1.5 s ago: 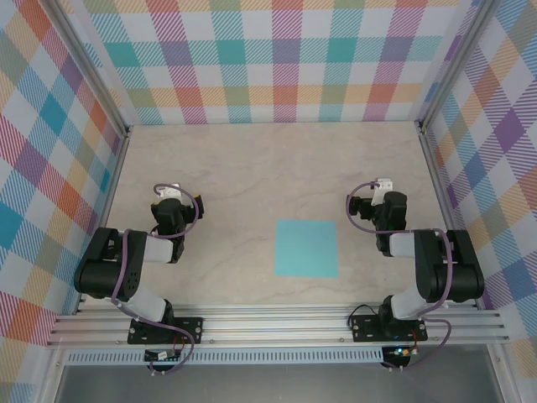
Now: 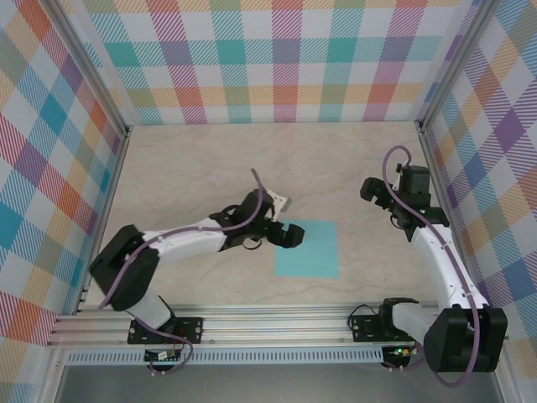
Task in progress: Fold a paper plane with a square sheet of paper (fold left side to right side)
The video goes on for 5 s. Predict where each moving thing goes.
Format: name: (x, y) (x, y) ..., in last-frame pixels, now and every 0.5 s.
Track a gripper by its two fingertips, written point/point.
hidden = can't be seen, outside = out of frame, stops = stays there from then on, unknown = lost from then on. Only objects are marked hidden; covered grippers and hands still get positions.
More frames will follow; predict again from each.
light blue paper sheet: (306, 248) (299, 239) (292, 230) (285, 221) (283, 217) (282, 215) (282, 215) (283, 212) (286, 196) (290, 180) (292, 168)
robot's left gripper: (278, 224)/(301, 234) (306, 239)/(327, 252) (299, 236)/(322, 249) (282, 211)/(304, 221) (279, 207)/(301, 216) (256, 222)/(280, 226) (256, 228)/(278, 230) (256, 228)/(278, 230) (251, 224)/(274, 226) (230, 200)/(250, 195) (243, 173)/(254, 171)
robot's right gripper: (369, 186)/(397, 197) (370, 191)/(398, 202) (369, 192)/(398, 203) (369, 194)/(398, 205) (364, 198)/(391, 209) (316, 195)/(342, 199) (290, 196)/(314, 198) (282, 204)/(303, 204) (283, 215)/(289, 215) (298, 189)/(299, 190) (300, 169)/(301, 169)

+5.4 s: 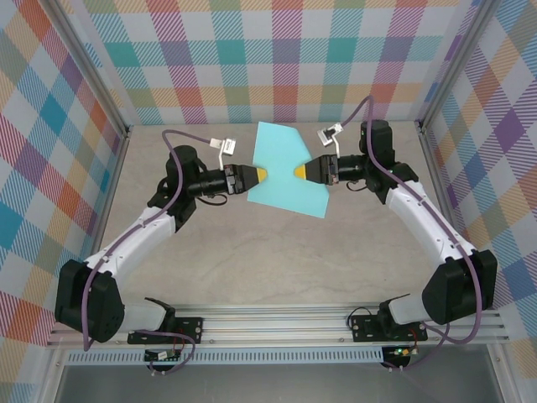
light blue paper sheet: (288, 170) (283, 188) (279, 205) (277, 216) (283, 215) (287, 214) stops
robot's left gripper: (262, 173)/(267, 174) (261, 194)/(261, 194) (255, 218)/(255, 218) (256, 215)/(265, 212) (279, 213)/(288, 210) (282, 213)/(288, 211) (281, 213)/(288, 210) (268, 209)/(280, 206) (276, 217)/(284, 215) stops
robot's right gripper: (295, 173)/(296, 173) (302, 175)/(314, 177) (299, 202)/(307, 206) (290, 214)/(297, 217) (296, 210)/(304, 214) (292, 198)/(299, 204) (291, 209)/(291, 209) (299, 214)/(299, 214) (301, 213)/(306, 216) (317, 212)/(325, 216) (317, 213)/(325, 217)

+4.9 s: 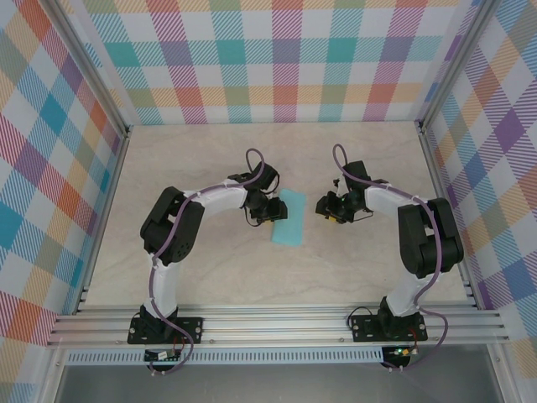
robot's left gripper: (274, 220)/(284, 219) (274, 220)/(286, 218) (275, 220)/(286, 218) (274, 220)/(286, 218) (274, 220)/(285, 218) (274, 220)/(285, 218) (272, 215)/(285, 213) (285, 212)/(293, 210) (277, 223)/(284, 221) (267, 223)/(274, 221) (286, 212)/(291, 210)
robot's right gripper: (317, 213)/(325, 217) (317, 213)/(325, 217) (315, 213)/(323, 217) (313, 213)/(319, 216) (302, 219)/(303, 219) stops

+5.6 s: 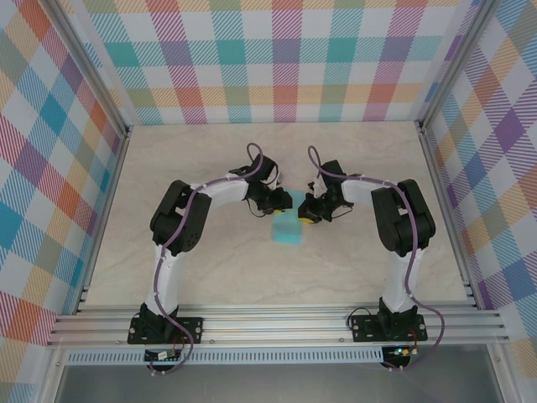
robot's left gripper: (284, 210)/(290, 208) (285, 202)/(291, 200) (285, 197)/(293, 194) (288, 189)/(295, 186) (281, 184)/(288, 181) (278, 201)/(284, 198) (283, 213)/(289, 211) (283, 213)/(289, 211) (282, 214)/(289, 212) (276, 222)/(283, 221) (269, 231)/(277, 229)
robot's right gripper: (298, 220)/(299, 220) (298, 220)/(299, 220) (298, 220)/(299, 220) (298, 220)/(298, 220) (298, 220)/(298, 220) (298, 220)/(298, 220) (298, 219)/(298, 219) (298, 192)/(299, 193) (291, 197)/(292, 197) stops

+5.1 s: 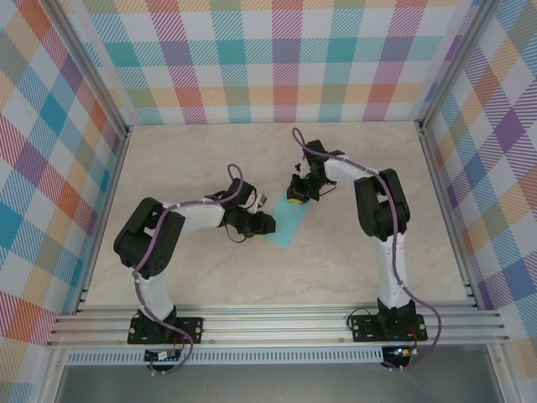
robot's left gripper: (267, 234)/(275, 232) (252, 236)/(263, 235) (256, 224)/(269, 227) (262, 230)/(277, 230) (259, 229)/(275, 228) (259, 229)/(274, 228) (261, 232)/(276, 231) (274, 243)/(288, 242) (273, 237)/(281, 237) (287, 216)/(287, 216) (296, 202)/(296, 202)
robot's right gripper: (289, 201)/(290, 201) (288, 194)/(293, 195) (308, 195)/(321, 200) (308, 209)/(325, 216) (308, 207)/(325, 215) (308, 207)/(325, 215) (308, 207)/(325, 215) (307, 207)/(323, 215) (308, 207)/(323, 214) (314, 206)/(323, 211) (323, 198)/(332, 204)

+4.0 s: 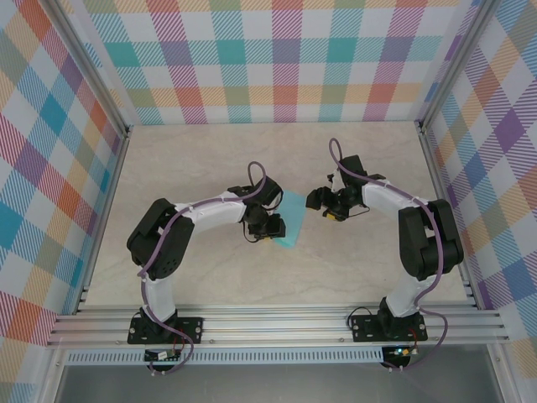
robot's left gripper: (273, 237)/(281, 237) (287, 215)/(287, 215) (296, 202)/(296, 202) (282, 234)/(292, 223) (270, 223)/(285, 212) (274, 228)/(284, 221) (275, 227)/(285, 220) (271, 226)/(283, 218) (273, 212)/(291, 216) (285, 223)/(305, 236) (287, 221)/(305, 236)
robot's right gripper: (308, 207)/(323, 214) (314, 206)/(323, 211) (323, 198)/(332, 204) (322, 202)/(332, 209) (315, 206)/(325, 212) (303, 195)/(315, 202) (297, 184)/(309, 191) (293, 186)/(304, 193) (291, 182)/(300, 189) (288, 185)/(297, 192) (286, 186)/(295, 193)

